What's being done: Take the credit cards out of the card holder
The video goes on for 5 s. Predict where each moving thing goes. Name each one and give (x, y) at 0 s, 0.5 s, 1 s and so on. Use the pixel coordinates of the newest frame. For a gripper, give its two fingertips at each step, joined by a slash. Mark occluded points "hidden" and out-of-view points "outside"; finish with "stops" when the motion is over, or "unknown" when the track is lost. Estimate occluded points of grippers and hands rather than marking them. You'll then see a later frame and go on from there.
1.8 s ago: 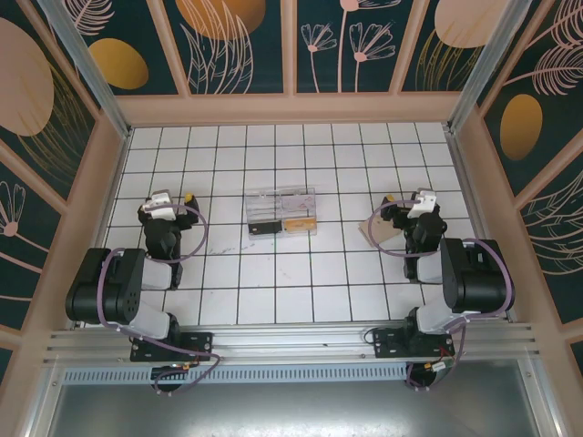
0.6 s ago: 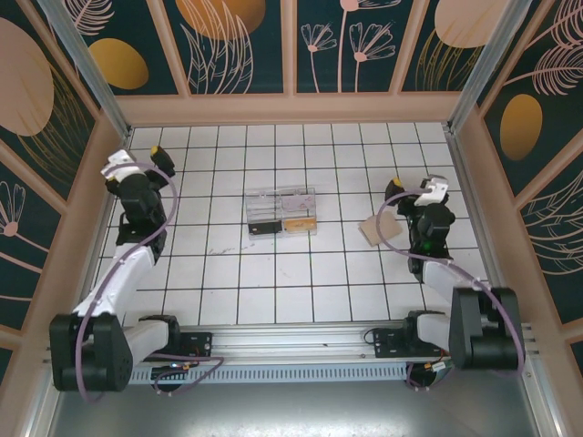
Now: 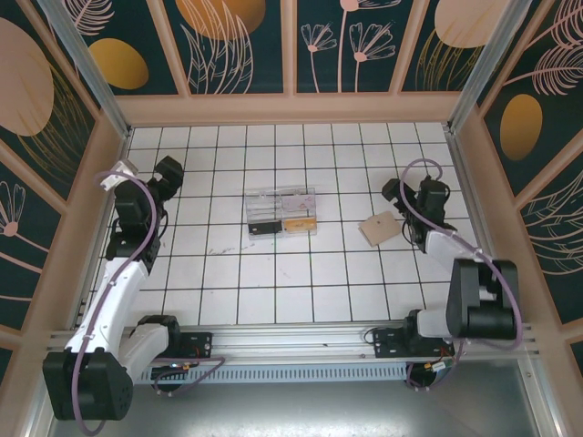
beige card holder: (380, 229) (371, 233) (355, 244) (335, 258) (330, 258) (315, 260) stops
robot's left gripper: (147, 182)/(169, 160) (158, 192)/(179, 171) (165, 190)/(185, 172) (212, 195)/(234, 186) (250, 213)/(277, 211) (268, 230)/(287, 230) (299, 252)/(311, 253) (305, 259)/(314, 261) (306, 257)/(317, 260) (309, 256)/(310, 257) (308, 258)/(309, 258)
robot's right gripper: (391, 185)/(412, 204) (374, 191)/(394, 209) (330, 209)/(352, 220) (331, 225)/(353, 233) (341, 248)/(357, 255) (317, 242)/(330, 248) (330, 243)/(342, 247) (335, 251)/(347, 255) (336, 253)/(348, 257) (335, 253)/(347, 258) (326, 259)/(327, 259)

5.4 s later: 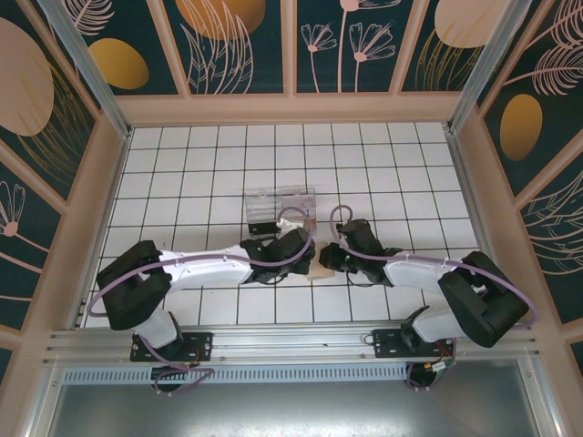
beige card holder: (319, 261) (309, 261) (307, 259) (291, 265) (286, 266) (284, 265) stops
robot's left gripper: (302, 255)/(303, 255) (312, 243)/(313, 243) (273, 249)/(274, 249) (246, 272)/(247, 272) (249, 270)/(250, 270) (251, 269)/(251, 269) (235, 266)/(252, 264) (250, 249)/(261, 248) (265, 254)/(271, 254) (251, 268)/(255, 268) (255, 266)/(257, 266)
robot's right gripper: (321, 257)/(322, 257) (332, 239)/(339, 241) (327, 247)/(336, 249) (312, 258)/(322, 260) (301, 258)/(311, 259) (292, 262)/(302, 263) (292, 262)/(302, 263) (291, 264)/(301, 264) (291, 263)/(301, 263) (291, 263)/(301, 263) (286, 263)/(296, 263)

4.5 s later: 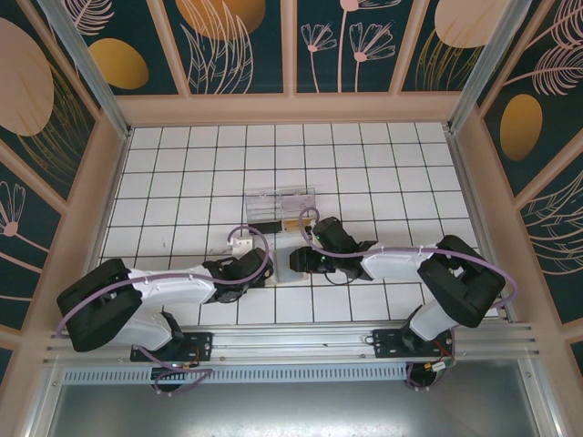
robot's left gripper: (251, 268)/(255, 268) (255, 266)/(257, 266) (256, 266)/(258, 265) (256, 266)/(258, 265) (257, 265)/(259, 265) (259, 265)/(263, 265) (242, 264)/(253, 262) (251, 263)/(260, 261) (259, 265)/(267, 264) (261, 266)/(268, 265) (267, 266)/(279, 263)
robot's right gripper: (291, 263)/(301, 263) (286, 263)/(296, 263) (300, 258)/(311, 258) (303, 264)/(309, 265) (298, 258)/(299, 258) (285, 256)/(285, 256) (297, 256)/(297, 256) (307, 263)/(308, 263) stops

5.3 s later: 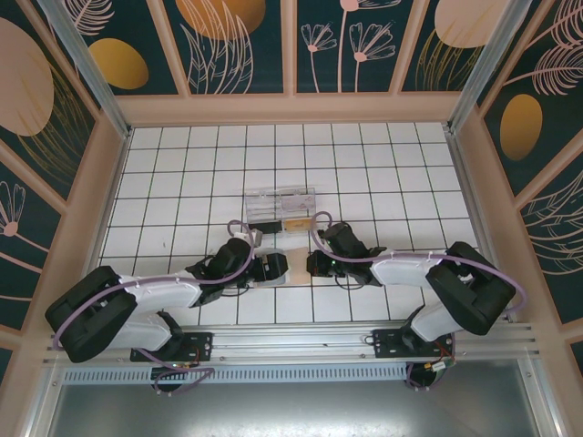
gold credit card with black stripe: hidden (271, 268) (274, 264) (274, 264) (274, 263) (275, 262) (275, 262) (281, 262) (284, 262) (282, 262) (289, 262)
robot's left gripper: (267, 264)/(286, 262) (283, 259)/(298, 258) (288, 259)/(302, 257) (265, 254)/(270, 253) (260, 262)/(263, 261) stops
robot's right gripper: (308, 265)/(308, 265) (309, 263)/(310, 263) (313, 258)/(317, 258) (308, 252)/(313, 253) (290, 257)/(294, 257) (285, 261)/(289, 262) (286, 262)/(286, 262) (291, 261)/(291, 261) (297, 262)/(298, 262) (290, 261)/(294, 262) (287, 261)/(288, 262)

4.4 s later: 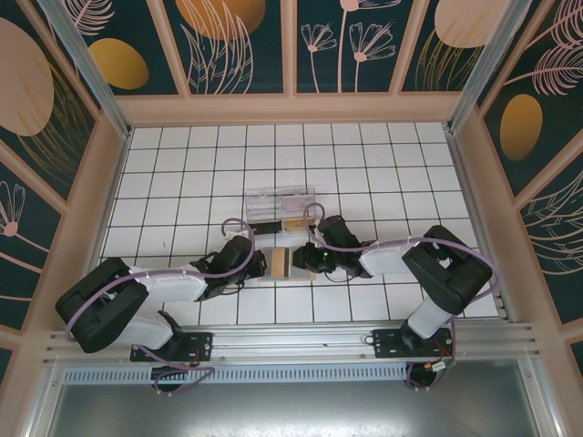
gold credit card with black stripe: (281, 262) (288, 262) (296, 262) (303, 262) (312, 245) (294, 212) hidden hidden hidden hidden hidden
robot's left gripper: (263, 260)/(263, 260) (263, 260)/(264, 260) (263, 260)/(264, 260) (263, 260)/(264, 260) (261, 260)/(262, 260) (237, 244)/(260, 239) (223, 250)/(245, 244) (215, 254)/(238, 248) stops
robot's right gripper: (292, 261)/(296, 262) (287, 261)/(289, 262) (295, 260)/(295, 260) (311, 261)/(312, 261) (319, 246)/(319, 246) (299, 213)/(300, 213) (275, 213)/(276, 212) (300, 233)/(300, 233) (301, 227)/(301, 226) (300, 229)/(300, 228) (300, 226)/(301, 217)

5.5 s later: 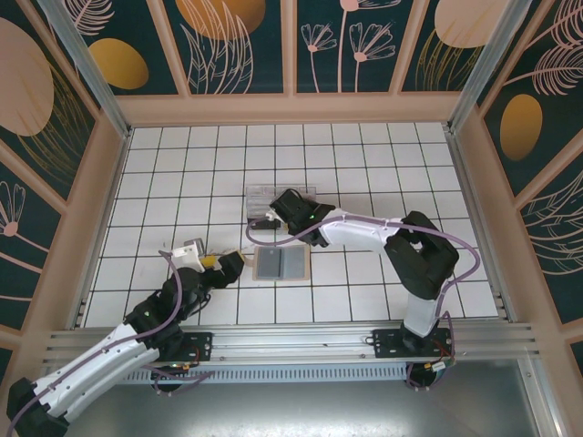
robot's left gripper: (215, 257)/(239, 252) (231, 262)/(251, 258) (249, 257)/(261, 255) (254, 263)/(264, 261) (258, 263)/(268, 262) (261, 263)/(279, 261) (259, 261)/(275, 259) (257, 260)/(271, 259) (257, 263)/(271, 261) (264, 263)/(280, 261) (266, 260)/(283, 259)
robot's right gripper: (304, 217)/(308, 206) (301, 229)/(311, 223) (303, 259)/(311, 256) (303, 264)/(309, 262) stops

